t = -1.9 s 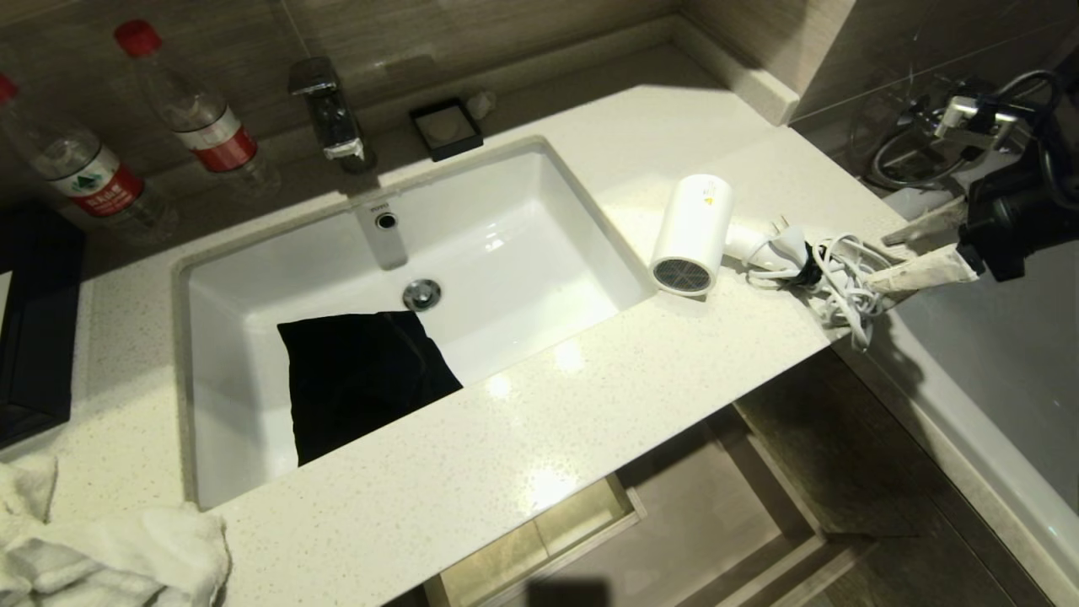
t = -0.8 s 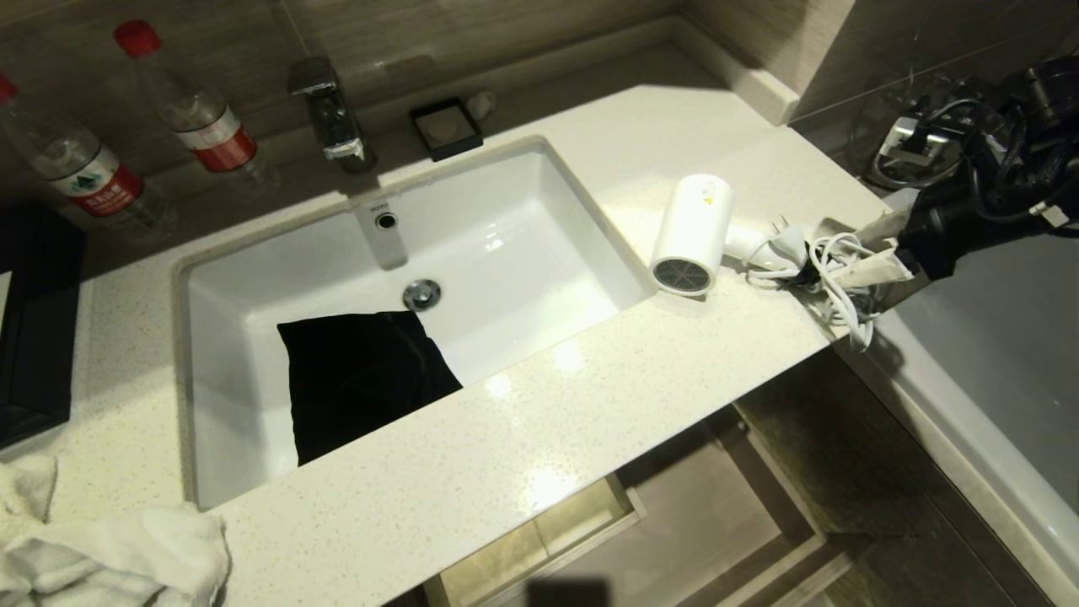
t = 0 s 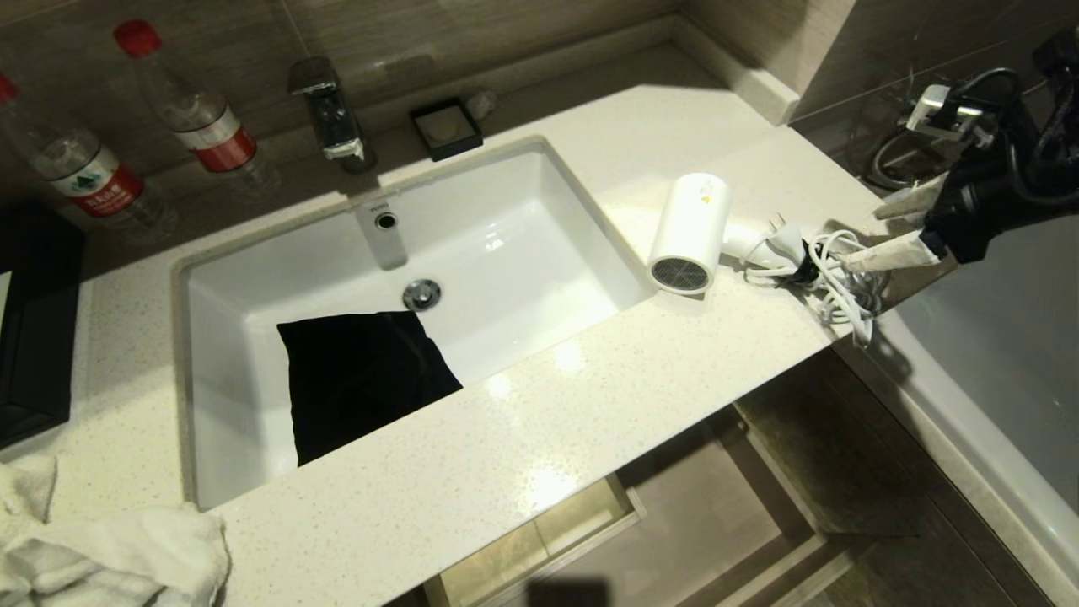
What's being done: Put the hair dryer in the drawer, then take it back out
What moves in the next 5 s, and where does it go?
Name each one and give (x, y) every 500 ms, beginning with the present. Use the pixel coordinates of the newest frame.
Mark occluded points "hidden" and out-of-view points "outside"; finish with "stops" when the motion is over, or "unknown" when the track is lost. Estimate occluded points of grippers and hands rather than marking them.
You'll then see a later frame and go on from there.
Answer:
robot's right gripper: (883, 226) (907, 230) (872, 234) (893, 227) (899, 222) (860, 232) (828, 247) (821, 255) (822, 261) (833, 261) (837, 267)

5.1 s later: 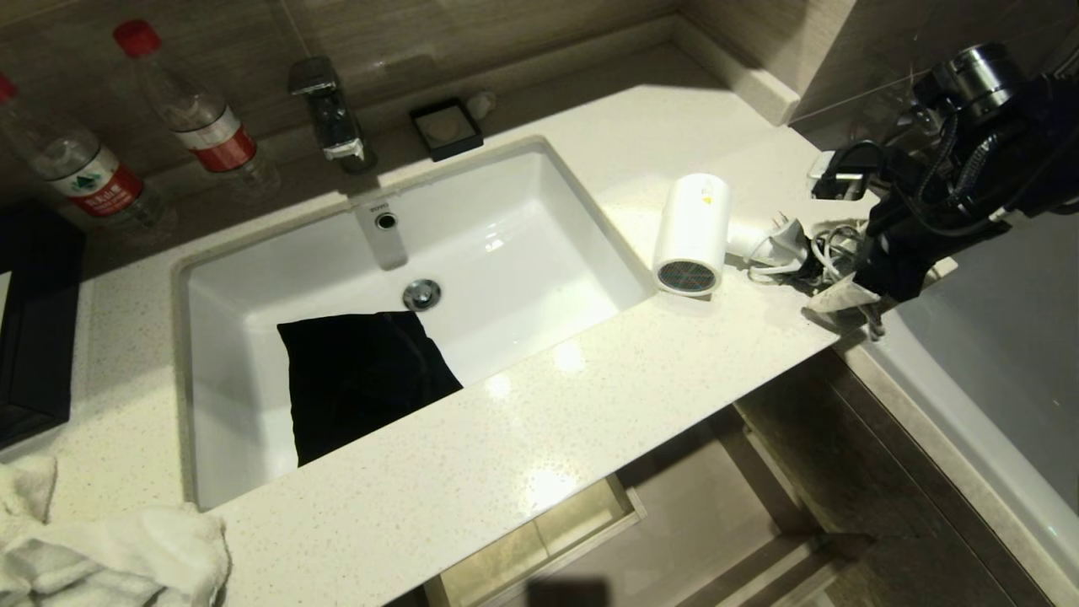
white hair dryer with cord: (750, 253) (753, 249) (764, 242) (791, 241) (830, 277) (831, 287) (814, 274) stops
robot's right gripper: (837, 267) (836, 263) (850, 251) (895, 236) (940, 286) (927, 295) (907, 289) (901, 288) (901, 269) (877, 261) (854, 269)

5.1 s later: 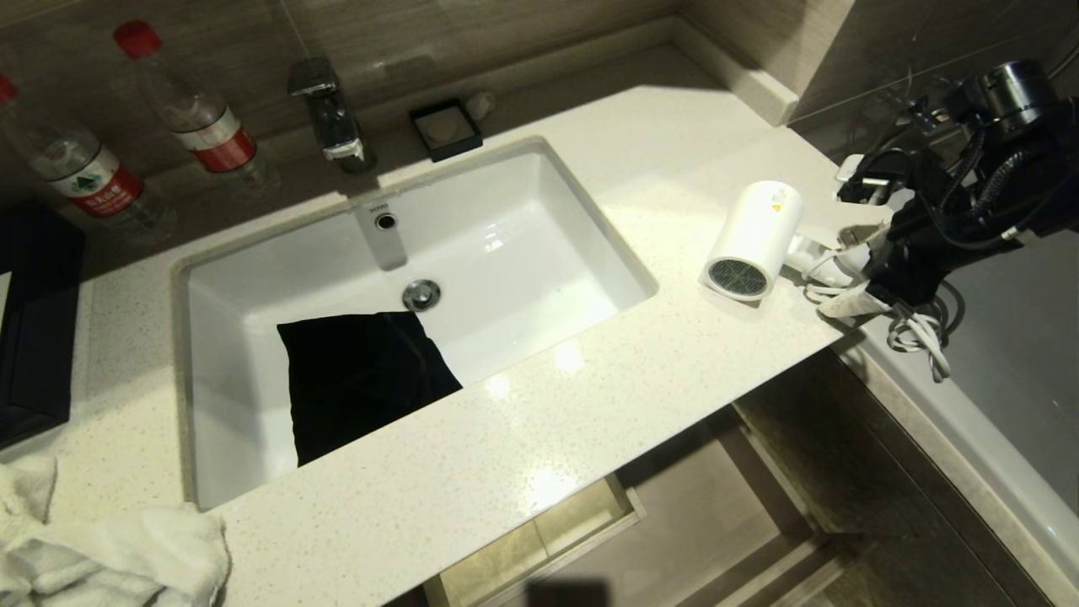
white hair dryer with cord: (808, 268) (811, 265) (829, 263) (857, 256) (894, 260) (924, 266) (951, 271) (968, 268) (975, 265) (985, 261) (994, 258)
wide wooden drawer: (632, 531) (632, 531) (632, 531) (632, 531) (632, 531) (632, 531) (632, 531) (631, 531) (603, 522) (572, 500) (552, 470)
robot's right gripper: (852, 270) (854, 273) (878, 262) (917, 254) (963, 266) (1017, 281) (1051, 287) (1073, 288) outside outside outside

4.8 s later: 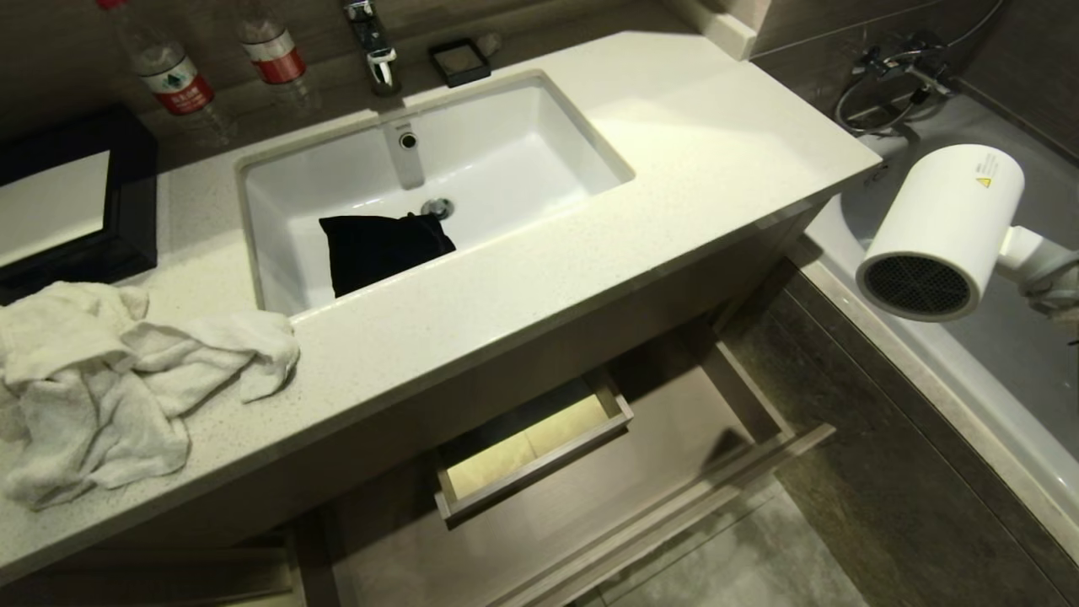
white hair dryer with cord: (993, 258) (996, 259) (998, 265) (1002, 263) (1008, 269) (1010, 269) (1010, 271) (1011, 271) (1014, 275) (1014, 285) (1014, 292)
wide wooden drawer: (556, 482) (545, 451) (538, 422) (536, 400) (536, 392) (533, 387) (532, 388) (534, 395) (530, 406) (525, 420) (522, 429)

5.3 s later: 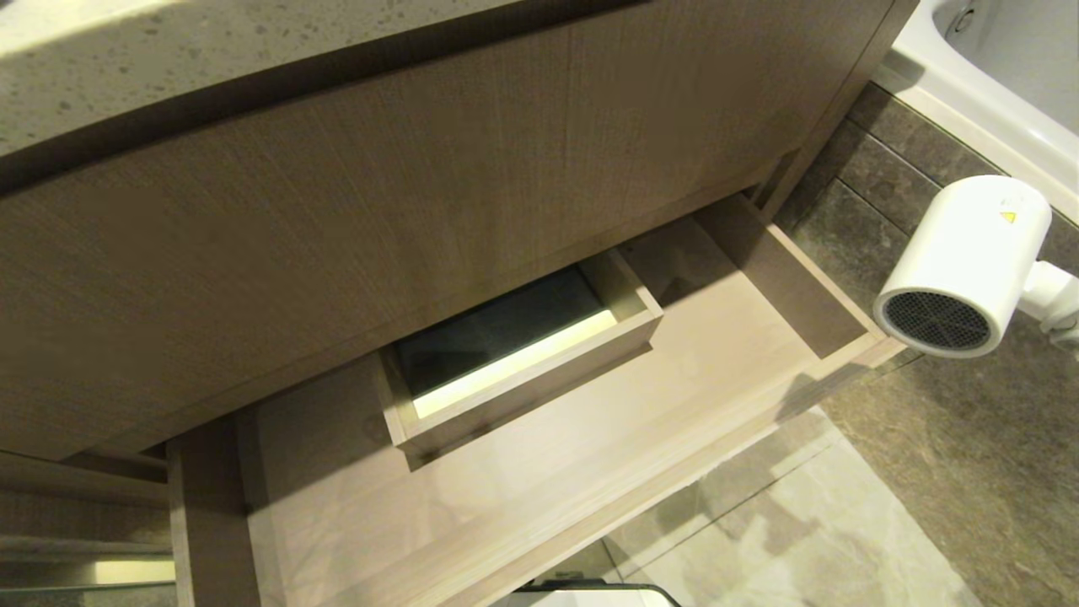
white hair dryer with cord: (1015, 293) (988, 298) (949, 301) (853, 288) (802, 271) (767, 261) (754, 264) (744, 272) (737, 274) (732, 277) (727, 279)
robot's right gripper: outside outside (1027, 319) (892, 290) (835, 273) (797, 268) (783, 273) (770, 278) (760, 278) (754, 282) (752, 284)

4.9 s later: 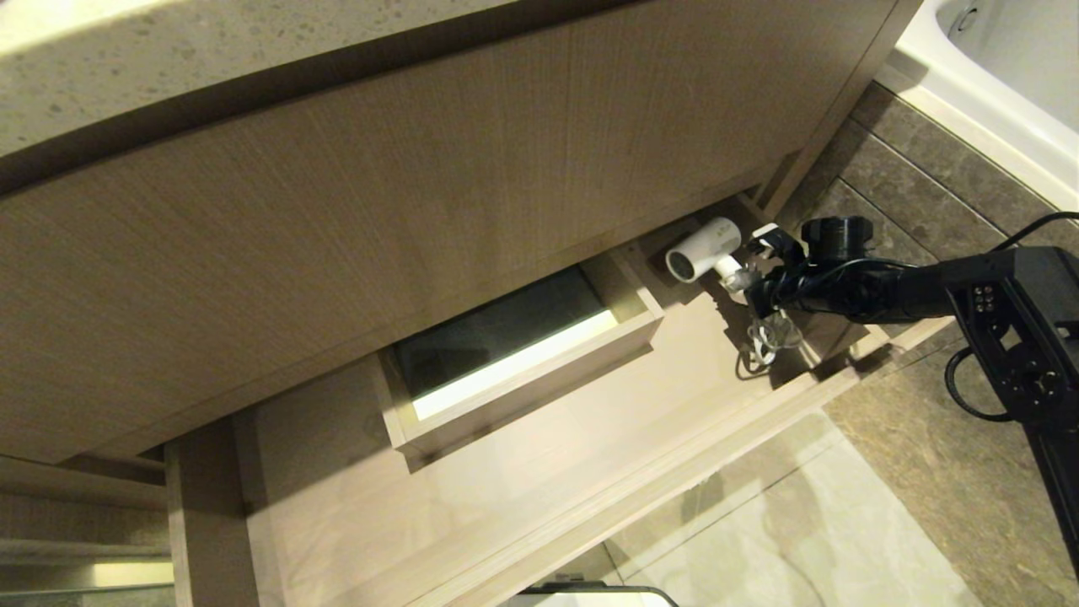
white hair dryer with cord: (728, 278) (725, 282) (722, 288) (722, 288) (722, 288) (722, 288) (722, 288) (721, 288) (713, 279) (688, 250) (669, 226)
wide wooden drawer: (521, 432) (521, 432) (521, 432) (521, 432) (521, 432) (521, 432) (521, 432) (520, 431) (514, 419) (493, 385) (479, 358)
robot's right gripper: (752, 283) (750, 283) (758, 275) (812, 233) (897, 278) (966, 436) (919, 448) (868, 406) (849, 370) (828, 301) (834, 312)

